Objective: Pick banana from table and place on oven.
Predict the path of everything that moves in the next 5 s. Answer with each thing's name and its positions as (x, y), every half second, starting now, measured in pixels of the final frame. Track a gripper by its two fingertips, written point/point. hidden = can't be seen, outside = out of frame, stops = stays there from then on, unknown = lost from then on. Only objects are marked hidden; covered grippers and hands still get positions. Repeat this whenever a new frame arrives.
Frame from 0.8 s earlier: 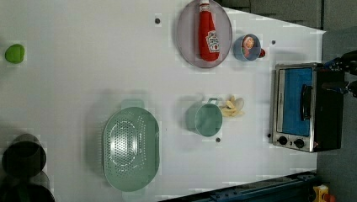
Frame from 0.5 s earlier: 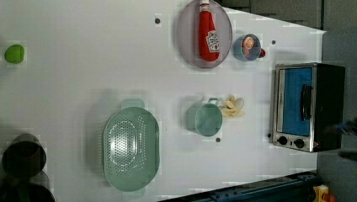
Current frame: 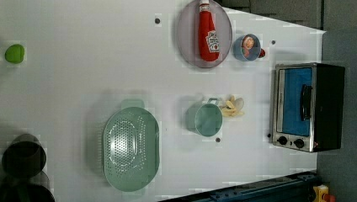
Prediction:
plush peeled banana: (233, 107) (233, 107) (233, 107) (233, 107) (233, 107) (240, 106) (279, 104) (321, 102) (351, 100) (350, 105) (343, 111)
black robot gripper: outside outside (243, 99)/(255, 118) (235, 99)/(246, 118) (229, 100)/(238, 114) (237, 100)/(246, 110) (277, 96)/(288, 107) outside outside outside outside

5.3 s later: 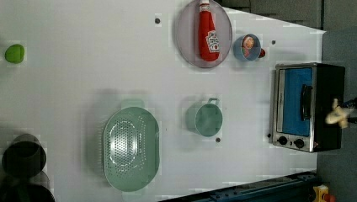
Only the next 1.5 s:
black robot gripper: (339, 106)/(348, 120) outside outside (313, 89)/(329, 114)

